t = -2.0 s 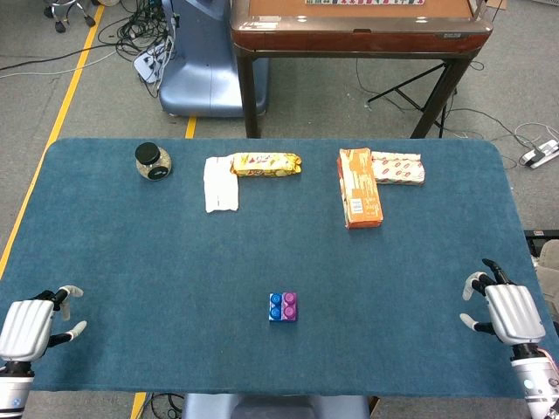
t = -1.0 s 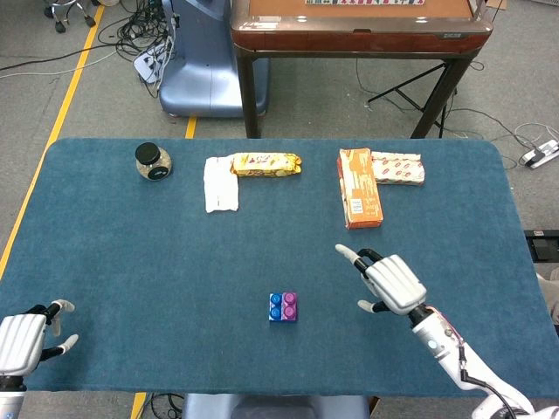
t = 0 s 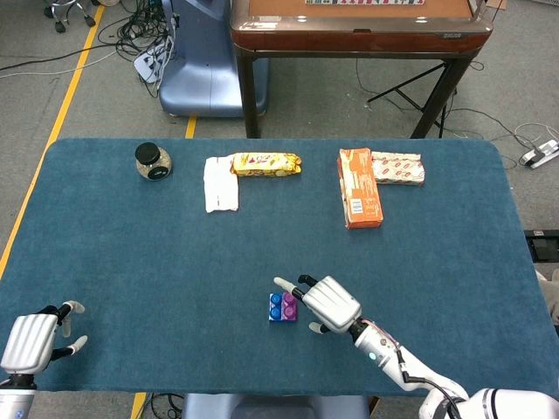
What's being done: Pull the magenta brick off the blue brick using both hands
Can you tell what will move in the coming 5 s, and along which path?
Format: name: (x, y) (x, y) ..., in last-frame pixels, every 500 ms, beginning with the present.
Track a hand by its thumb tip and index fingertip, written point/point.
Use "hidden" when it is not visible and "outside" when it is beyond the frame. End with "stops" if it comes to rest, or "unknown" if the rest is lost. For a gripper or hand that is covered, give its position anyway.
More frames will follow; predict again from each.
blue brick: (282, 308) (282, 308) (282, 308) (282, 300) (283, 294) (282, 293) (282, 293) (282, 293) (283, 295) (284, 295) (283, 284)
magenta brick: (289, 306) (289, 306) (289, 306) (290, 296) (290, 288) (288, 286) (288, 286) (288, 286) (289, 289) (290, 290) (292, 279)
left robot hand: (86, 337)/(84, 311) (86, 340)/(83, 312) (87, 341)/(85, 315) (89, 342)/(86, 315) (90, 341)/(87, 315) (92, 343)/(89, 317) (93, 344)/(91, 318) (93, 344)/(91, 318) (93, 343)/(91, 317) (95, 342)/(92, 316) (112, 333)/(111, 303)
right robot hand: (310, 326)/(274, 279) (298, 326)/(262, 282) (290, 323)/(256, 276) (292, 312)/(261, 263) (298, 300)/(268, 254) (295, 300)/(266, 252) (297, 299)/(270, 261) (298, 301)/(276, 268) (299, 302)/(281, 274) (298, 302)/(283, 276) (298, 293)/(284, 264)

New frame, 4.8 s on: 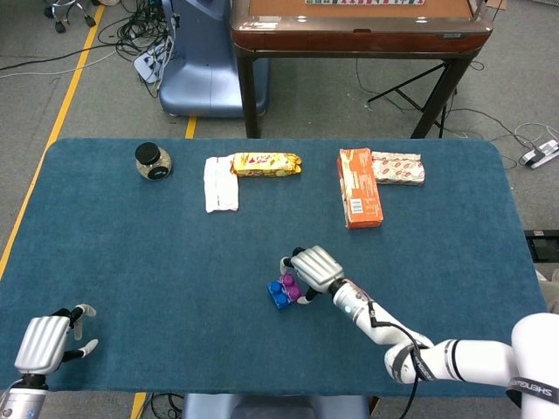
blue brick: (283, 292) (283, 272) (274, 264) (264, 260) (253, 261) (241, 260) (239, 262) (238, 263) stops
magenta brick: (291, 287) (293, 266) (285, 259) (275, 255) (265, 256) (253, 256) (251, 256) (249, 258) stops
left robot hand: (97, 340)/(94, 315) (135, 323)/(135, 284) (181, 309)/(181, 263) (222, 296)/(221, 247) (237, 288)/(230, 244) (238, 285)/(231, 241) (237, 285)/(230, 244) (237, 283)/(230, 247) (238, 282)/(228, 249) stops
right robot hand: (298, 300)/(283, 273) (299, 282)/(286, 251) (291, 274)/(278, 243) (282, 270)/(268, 239) (271, 272)/(257, 241) (259, 271)/(245, 240) (257, 272)/(244, 241) (255, 273)/(242, 242) stops

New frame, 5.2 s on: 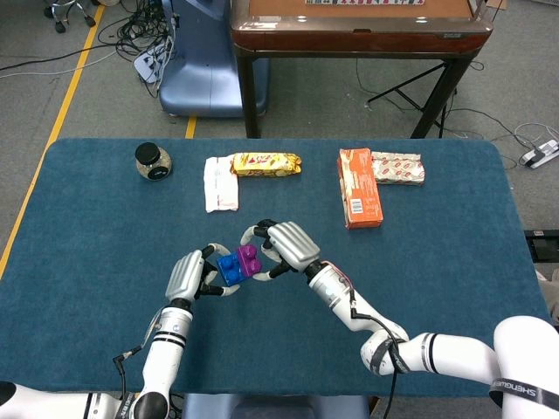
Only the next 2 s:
blue brick: (237, 267) (233, 276) (231, 283) (271, 261) (270, 261)
magenta brick: (249, 260) (260, 258) (291, 264) (290, 247) (289, 245)
left robot hand: (238, 286)/(229, 253) (235, 294)/(226, 262) (228, 299)/(224, 262) (198, 294)/(192, 238) (169, 290)/(162, 235)
right robot hand: (253, 277)/(243, 244) (265, 274)/(254, 241) (297, 278)/(285, 249) (331, 275)/(311, 219) (365, 271)/(348, 214)

